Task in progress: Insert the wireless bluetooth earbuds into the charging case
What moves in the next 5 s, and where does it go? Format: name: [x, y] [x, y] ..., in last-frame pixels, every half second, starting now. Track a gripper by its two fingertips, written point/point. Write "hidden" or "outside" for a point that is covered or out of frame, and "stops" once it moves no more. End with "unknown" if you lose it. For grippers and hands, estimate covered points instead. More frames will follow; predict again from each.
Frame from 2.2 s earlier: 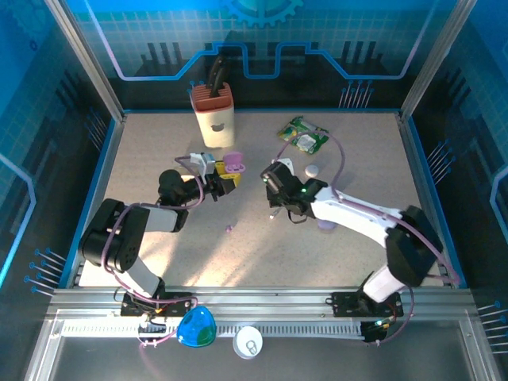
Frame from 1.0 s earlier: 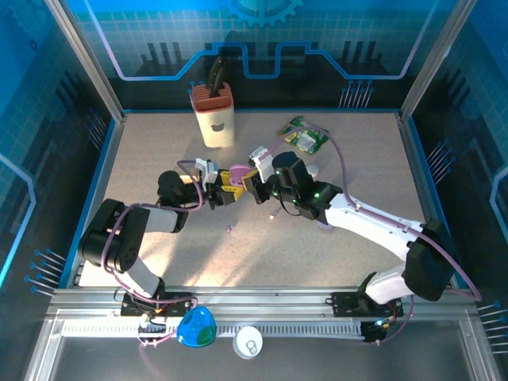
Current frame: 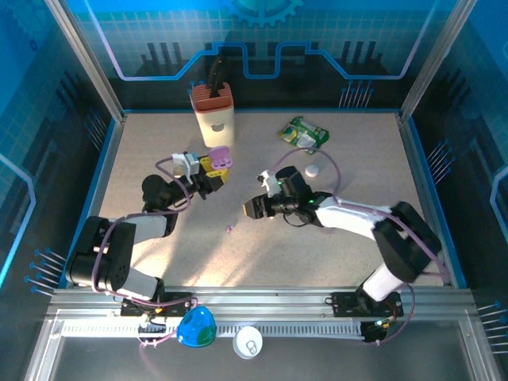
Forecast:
purple earbud: [229, 229] [229, 229] [229, 229] hidden hidden hidden hidden hidden hidden [261, 239] [260, 239]
robot's right gripper: [245, 207]/[257, 202] [217, 215]/[226, 210] [214, 227]/[222, 220] [224, 236]/[231, 230] [226, 238]/[234, 232] [230, 235]/[237, 229] [234, 231]/[237, 229] [248, 235]/[252, 233] [258, 237]/[264, 236] stops

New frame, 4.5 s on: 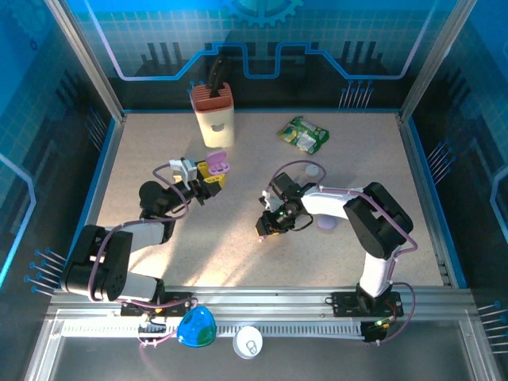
purple charging case: [217, 164] [217, 164] [220, 165] [228, 170] [246, 173] stops
purple earbud: [223, 167] [223, 167] [226, 169] [233, 173] [250, 175] hidden hidden hidden [252, 175] hidden hidden
purple earbud: [261, 239] [260, 239] [261, 232] [268, 214] [260, 180] [246, 176] [244, 178] hidden [245, 177] hidden hidden
robot's left gripper: [219, 165]/[225, 173] [219, 165]/[225, 173] [220, 166]/[225, 174] [229, 171]/[235, 179] [246, 173]/[252, 182] [247, 173]/[254, 182] stops
robot's right gripper: [259, 235]/[266, 234] [258, 235]/[263, 235] [261, 234]/[264, 234] [269, 209]/[272, 208] [261, 176]/[265, 174] [251, 172]/[254, 171] [245, 175]/[249, 174] [244, 173]/[254, 170] [238, 159]/[245, 157] [245, 170]/[258, 167] [250, 173]/[257, 177]

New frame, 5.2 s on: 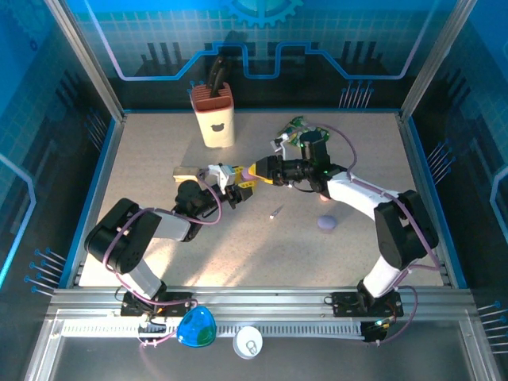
purple charging case: [248, 173] [249, 172] [259, 177] [240, 181] [236, 186] [235, 187] [235, 187] [235, 187] [235, 187] hidden hidden
white charging case: hidden hidden hidden hidden hidden [312, 171] [312, 171] [310, 171] [310, 174] [308, 170] [297, 167]
robot's left gripper: [250, 171]/[257, 180] [250, 168]/[258, 180] [245, 167]/[260, 190] [241, 173]/[256, 196] [240, 173]/[256, 196] [243, 177]/[258, 200] [247, 177]/[261, 199] [249, 176]/[263, 199] [250, 176]/[264, 197] [263, 168]/[279, 181] [282, 166]/[295, 172]
robot's right gripper: [250, 172]/[255, 176] [253, 169]/[255, 171] [261, 172]/[264, 174] [243, 176]/[247, 177] [237, 179]/[250, 181] [291, 159]/[310, 161] [305, 165]/[321, 168] [304, 168]/[317, 170] [305, 170]/[316, 172] [306, 163]/[315, 168] [298, 157]/[306, 164]

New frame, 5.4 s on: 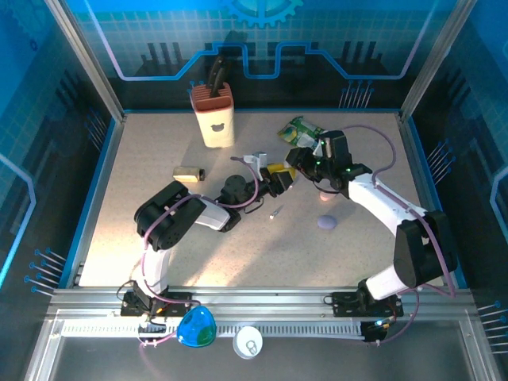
white charging case: [289, 165] [283, 171] [278, 178] [265, 188] [261, 195] [264, 192] [263, 186] [263, 185] [263, 184] [262, 184] [256, 186]
robot's left gripper: [285, 166]/[294, 170] [288, 167]/[290, 168] [279, 180]/[280, 183] [268, 194]/[268, 198] [266, 199]/[265, 204] [264, 193]/[263, 207] [267, 191]/[267, 201] [269, 187]/[269, 194] [269, 188]/[269, 192] [268, 191]/[268, 195] [259, 192]/[259, 196]
robot's right gripper: [288, 158]/[296, 165] [283, 159]/[290, 165] [286, 159]/[298, 160] [271, 200]/[277, 187] [263, 201]/[264, 193] [266, 192]/[266, 190] [267, 185]/[267, 183] [267, 185]/[267, 182] [266, 186]/[269, 175] [268, 173]/[279, 157] [287, 166]/[307, 160]

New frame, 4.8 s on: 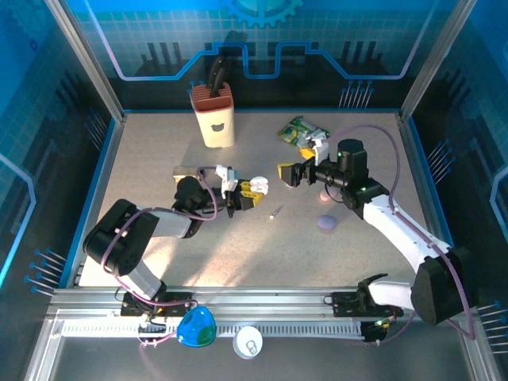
white charging case: [259, 186] [251, 187] stops
robot's left gripper: [263, 190]/[263, 194] [254, 191]/[255, 195] stops
robot's right gripper: [280, 166]/[299, 153] [279, 187]/[297, 185] [258, 208]/[273, 201] [262, 219]/[275, 213] [268, 219]/[282, 214] [268, 219]/[280, 219] [264, 217]/[274, 217] [265, 218]/[271, 218] [271, 209]/[276, 208] [278, 171]/[283, 170] [261, 173]/[264, 170]

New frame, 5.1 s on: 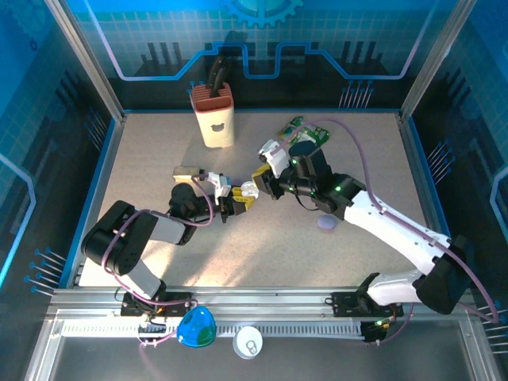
robot's right gripper: [254, 177]/[258, 173] [242, 187]/[245, 183] [244, 188]/[247, 184] [246, 189]/[249, 185] stops

